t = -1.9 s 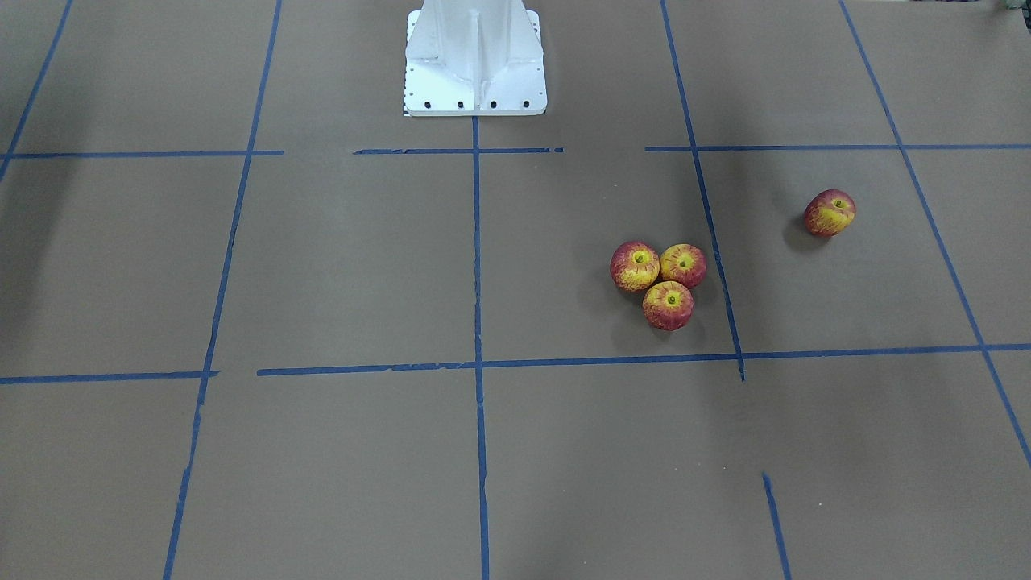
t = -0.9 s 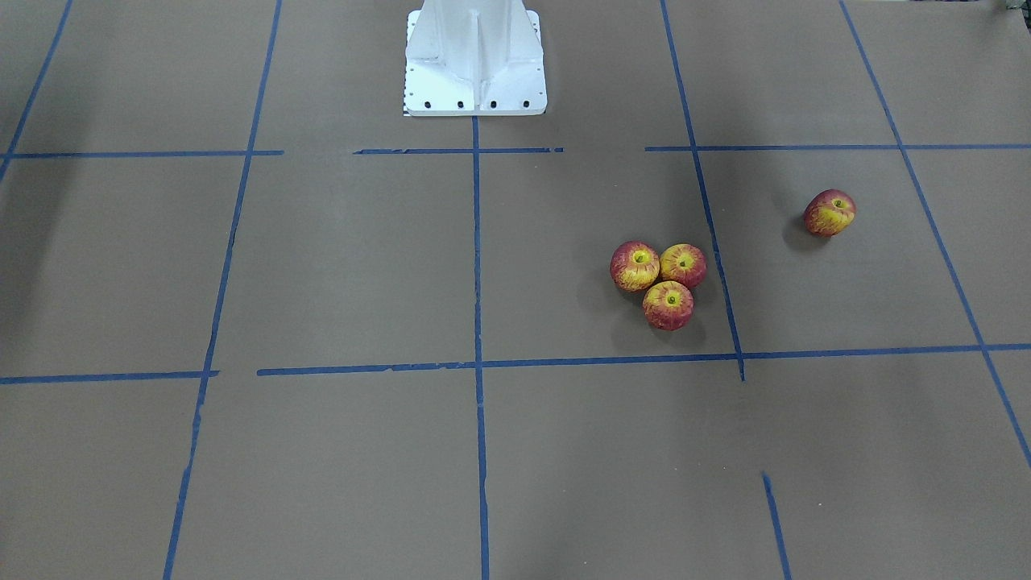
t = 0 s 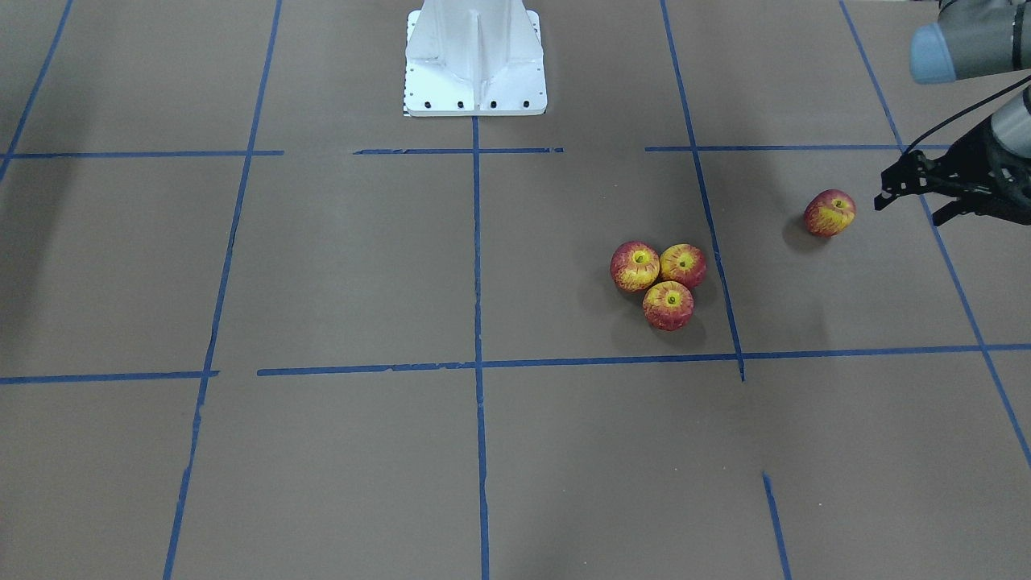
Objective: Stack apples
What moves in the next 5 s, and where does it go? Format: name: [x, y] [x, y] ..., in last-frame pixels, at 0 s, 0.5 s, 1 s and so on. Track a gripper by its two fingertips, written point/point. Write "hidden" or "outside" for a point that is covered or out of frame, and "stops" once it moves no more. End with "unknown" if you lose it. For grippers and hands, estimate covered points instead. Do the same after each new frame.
red and yellow apple: [830, 213] [830, 213] [830, 213] [829, 213] [828, 213] [824, 210] [793, 215] [738, 230] [690, 244] [683, 250] [675, 255]
robot's left gripper: [934, 221]/[879, 207] [878, 223]/[825, 214] [868, 219]/[817, 212] [857, 217]/[807, 210] [852, 220]/[803, 212] [844, 221]/[802, 214] [817, 209]/[778, 201] [755, 232]/[712, 227] [702, 245]/[660, 242] [687, 257]/[645, 255] [686, 260]/[644, 257]

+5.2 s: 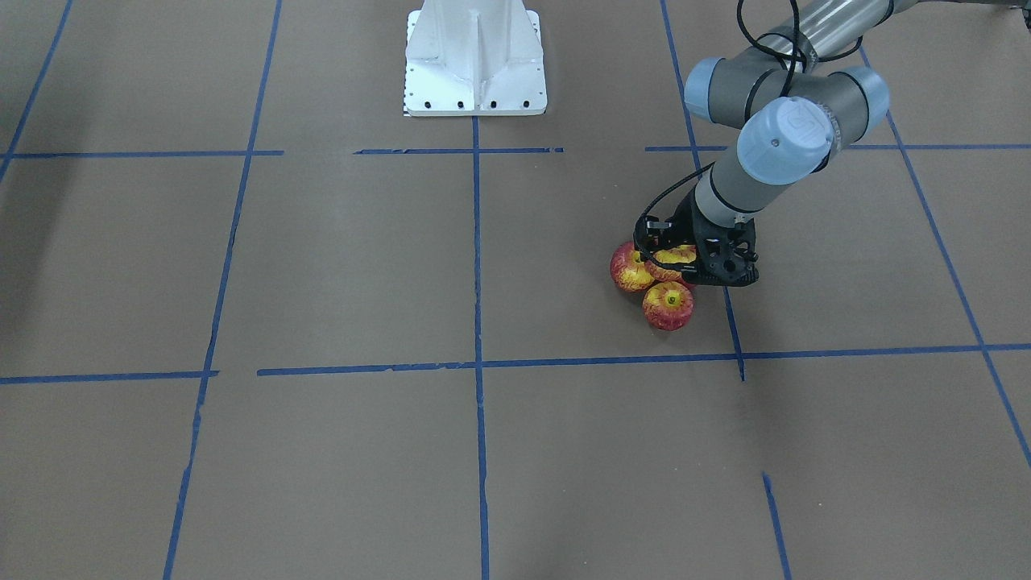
robot's left gripper: [687, 261]/[645, 258] [694, 267]/[651, 265] [701, 265]/[646, 262] [710, 261]/[654, 257] [782, 243]/[722, 235] [967, 234]/[900, 219] outside outside outside outside outside

